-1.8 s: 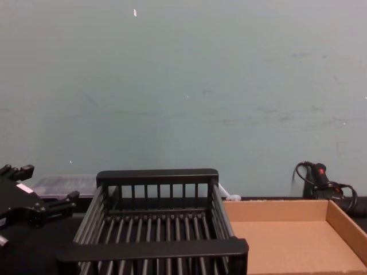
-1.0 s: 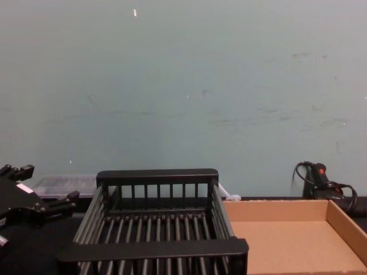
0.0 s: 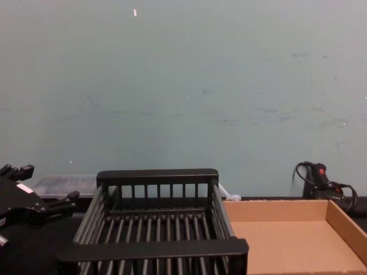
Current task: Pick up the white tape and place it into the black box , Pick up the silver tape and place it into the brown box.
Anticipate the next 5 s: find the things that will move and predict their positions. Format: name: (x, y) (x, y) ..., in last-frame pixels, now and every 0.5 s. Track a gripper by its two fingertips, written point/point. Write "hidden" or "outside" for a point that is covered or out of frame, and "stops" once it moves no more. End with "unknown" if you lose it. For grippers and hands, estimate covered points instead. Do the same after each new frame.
silver tape roll: hidden hidden hidden hidden hidden hidden (363, 240) (351, 228) (341, 229) (341, 245) (342, 255)
right gripper: outside outside outside outside outside outside outside (356, 216)/(362, 211) (345, 213)/(352, 208) (342, 214)/(356, 207) (334, 217)/(363, 204)

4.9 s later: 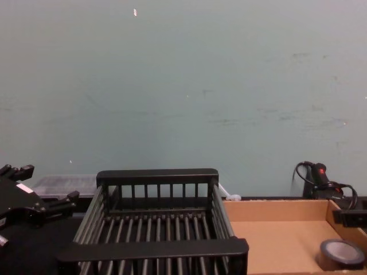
right gripper: (335, 217)/(364, 204) (330, 218)/(360, 205) (332, 239)/(363, 220) (335, 260)/(366, 234) (322, 274)/(350, 263) outside outside outside outside outside outside

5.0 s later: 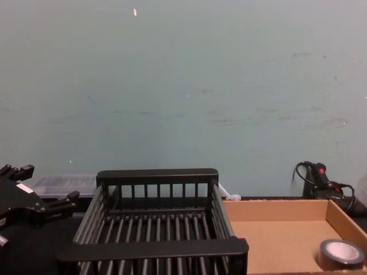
white tape roll: hidden hidden hidden hidden hidden hidden hidden (310, 274) (315, 229) (284, 206) (247, 196)
right gripper: outside outside outside outside outside outside outside (319, 257)/(324, 249) (323, 210)/(328, 205) (294, 190)/(299, 184) (257, 179)/(262, 173)

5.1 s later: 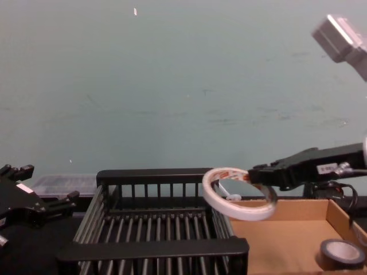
white tape roll: (240, 194) (215, 193) (205, 192) (178, 250) stops
right gripper: (249, 177)/(255, 171) (225, 176)/(230, 170) (215, 175)/(220, 170) (210, 176)/(221, 168) (205, 182)/(228, 164) (216, 167)/(250, 146) (259, 178)/(278, 160) (303, 190)/(307, 175) (338, 199)/(329, 187) stops

